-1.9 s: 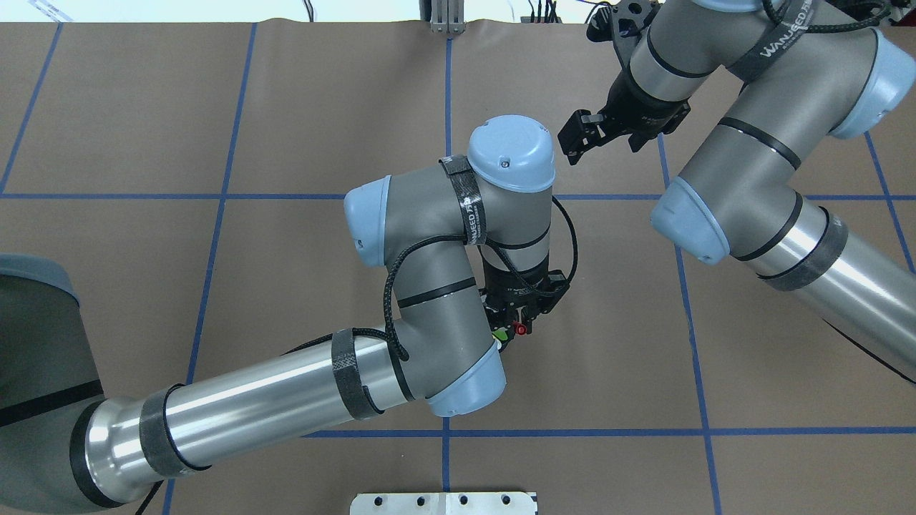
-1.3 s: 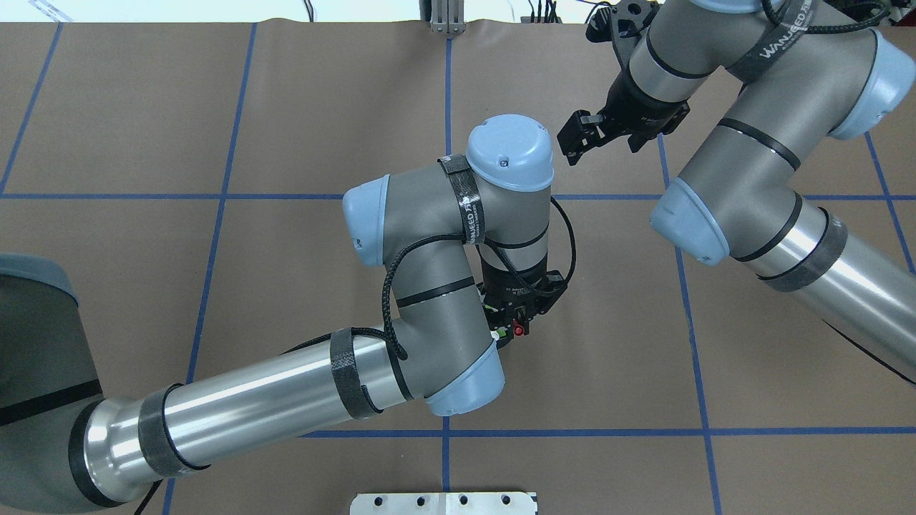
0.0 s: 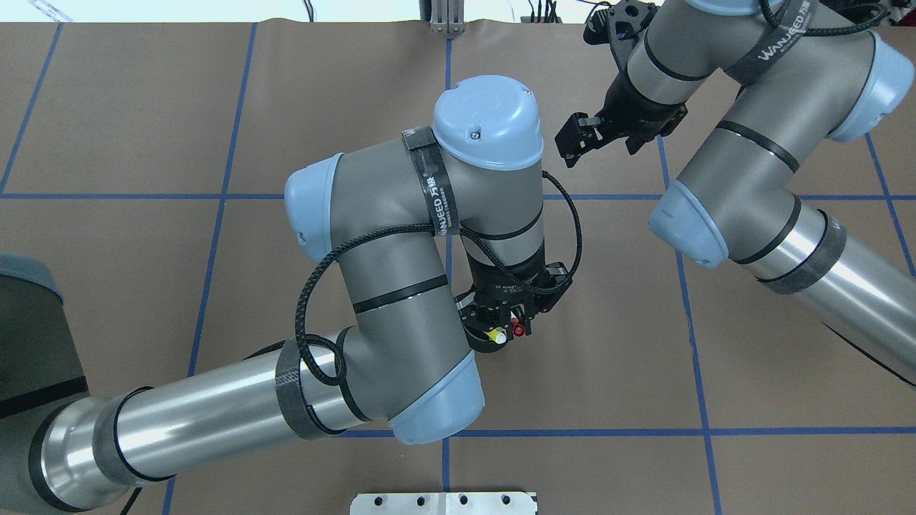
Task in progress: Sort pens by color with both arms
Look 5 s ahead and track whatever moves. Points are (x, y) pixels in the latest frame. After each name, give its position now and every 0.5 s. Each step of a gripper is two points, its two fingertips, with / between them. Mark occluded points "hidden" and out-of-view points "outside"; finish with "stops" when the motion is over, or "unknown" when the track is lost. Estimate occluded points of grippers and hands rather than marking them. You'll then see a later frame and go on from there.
red and white marker: (505, 316) (496, 254) (476, 204) (453, 156) (447, 152) (455, 179) (464, 196) stops
robot's left gripper: (512, 331)/(525, 327) (505, 282)/(519, 278) (474, 193)/(487, 190) (450, 144)/(461, 142) (444, 159)/(455, 157) (451, 186)/(462, 185) (449, 188)/(469, 187) (419, 173)/(446, 171) (348, 184)/(377, 183) (307, 191)/(336, 191) (296, 190)/(325, 190)
robot's right gripper: (569, 162)/(625, 150) (568, 163)/(625, 151) (566, 164)/(623, 152) (561, 169)/(617, 156) (552, 172)/(608, 159) (549, 170)/(606, 158) (550, 171)/(606, 159) (525, 172)/(584, 163) (485, 204)/(542, 195) (450, 231)/(504, 222) (441, 257)/(492, 248)

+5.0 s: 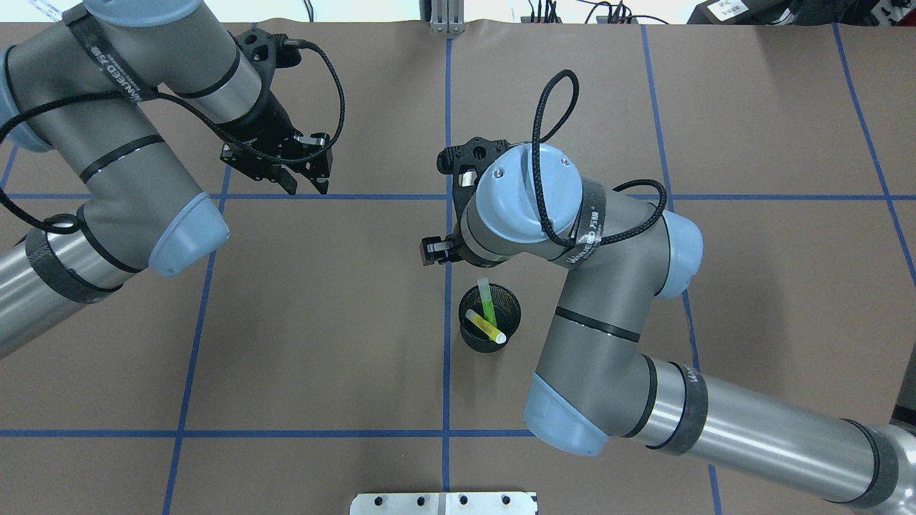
robot's right gripper: (441, 257)/(492, 248) (446, 259)/(491, 248) (461, 257)/(501, 245) (458, 268)/(495, 255) (462, 275)/(498, 263) (462, 282)/(494, 271) (467, 281)/(488, 273) (473, 282)/(488, 276) (474, 283)/(489, 277) (475, 283)/(485, 279) (467, 277)/(477, 274)

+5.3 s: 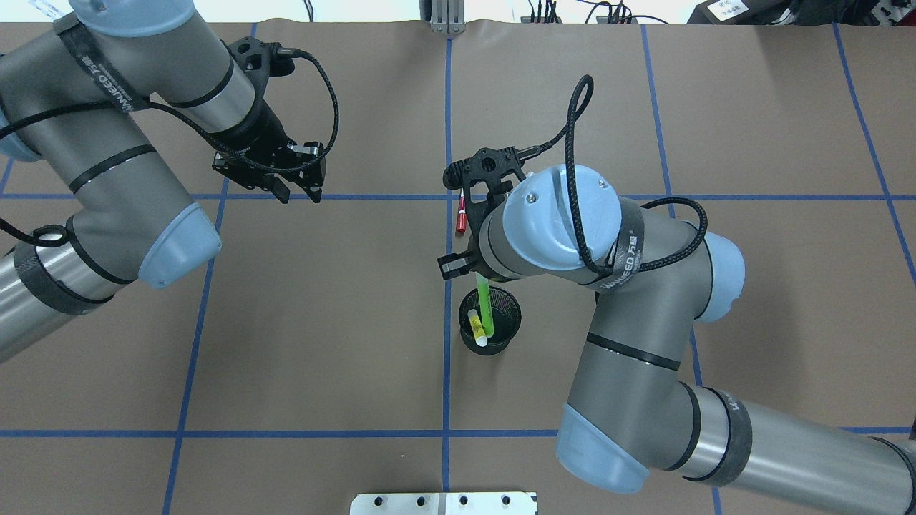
green highlighter: (485, 302) (483, 266) (477, 228) (471, 196) hidden (452, 159) (439, 158) (431, 160) (431, 169) (431, 179) (419, 186)
robot's left gripper: (289, 199)/(319, 198) (290, 200)/(319, 199) (292, 203)/(321, 202) (294, 208)/(324, 207) (296, 210)/(326, 209) (294, 211)/(324, 211) (287, 216)/(317, 215) stops
robot's right gripper: (470, 263)/(481, 260) (482, 228)/(493, 225) (473, 187)/(485, 185) (457, 147)/(469, 146) (445, 119)/(456, 117) (438, 121)/(449, 119) (427, 122)/(437, 121) (421, 122)/(431, 122) (423, 136)/(433, 135) (422, 144)/(432, 143) (410, 143)/(445, 140)

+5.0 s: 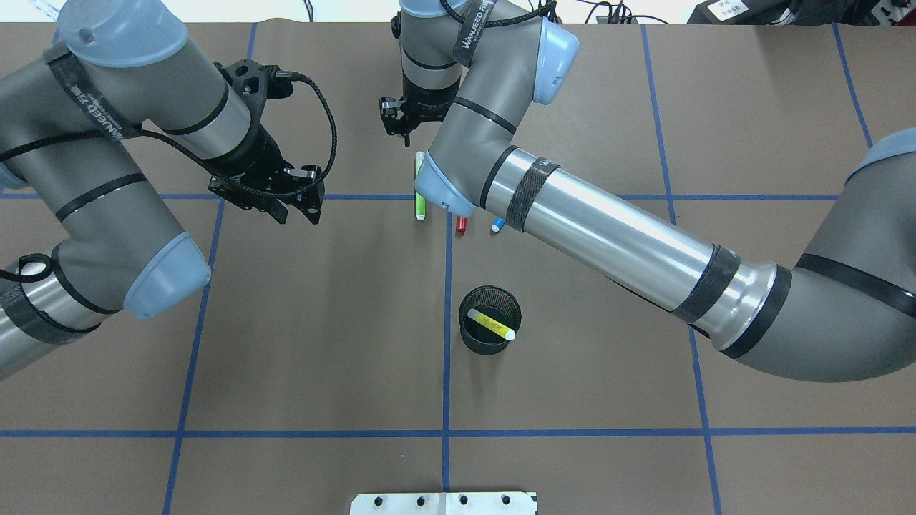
robot's left gripper: (287, 219)/(317, 219) (290, 221)/(321, 220) (321, 238)/(353, 233) (372, 268)/(404, 258) (420, 284)/(452, 271) (452, 299)/(483, 287) (476, 315)/(506, 302) (489, 315)/(516, 301) (490, 327)/(516, 313) (494, 335)/(519, 322) (493, 336)/(517, 323)
robot's right gripper: (410, 143)/(445, 140) (428, 141)/(470, 138) (510, 134)/(551, 126) (597, 140)/(637, 127) (649, 135)/(692, 120) (668, 136)/(713, 120) (689, 135)/(738, 118) (693, 136)/(742, 119) stops

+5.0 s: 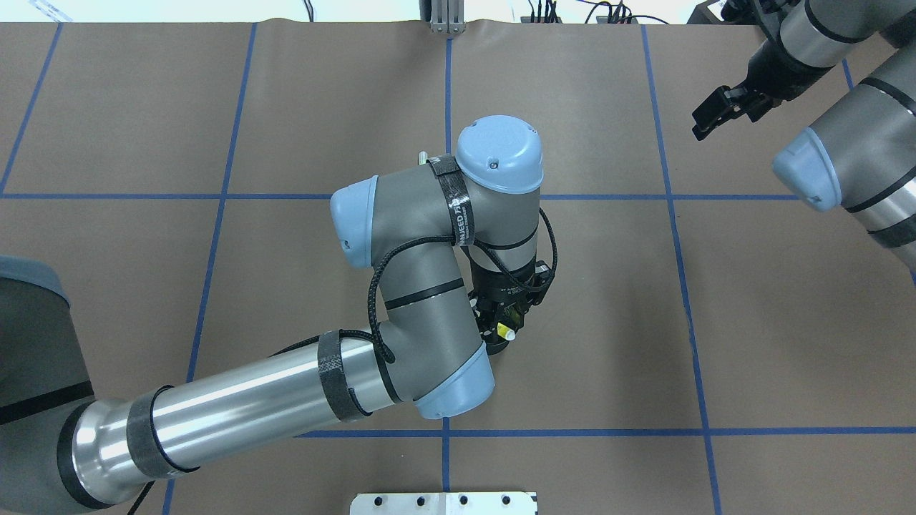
yellow highlighter: (492, 325) (492, 325) (492, 325) (492, 325) (492, 325) (492, 325) (493, 323) (497, 317) (486, 283) (439, 200) (406, 142)
robot's left gripper: (493, 336)/(517, 323) (493, 336)/(515, 324) (493, 336)/(514, 325) (495, 338)/(515, 327) (498, 338)/(516, 329) (500, 337)/(513, 330) (505, 336)/(514, 331) (505, 332)/(516, 327) (490, 309)/(502, 303) (443, 224)/(456, 219) (406, 149)/(417, 146)

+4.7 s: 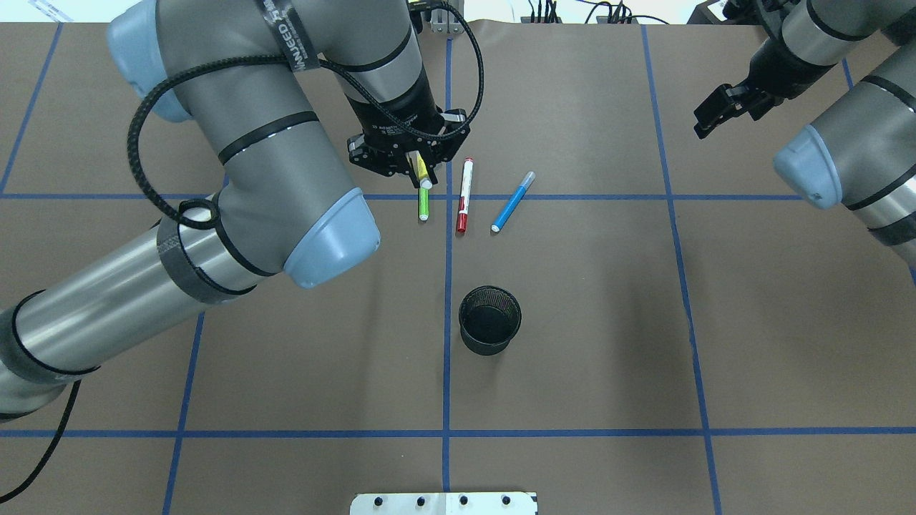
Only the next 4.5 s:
yellow highlighter: (417, 163) (399, 126) (396, 136) (396, 155) (395, 175) stops
robot's left gripper: (422, 186)/(434, 183) (391, 126)/(402, 124) (351, 126)/(360, 125) (368, 166)/(377, 166) (381, 176)/(393, 176) (356, 164)/(395, 164) (236, 117)/(287, 124) (68, 128)/(118, 134) outside outside
robot's right gripper: (699, 134)/(748, 117) (699, 135)/(749, 118) (699, 136)/(749, 119) (700, 138)/(749, 122) (702, 140)/(751, 123) (711, 129)/(761, 113) (785, 93)/(832, 80) (885, 85)/outside outside outside

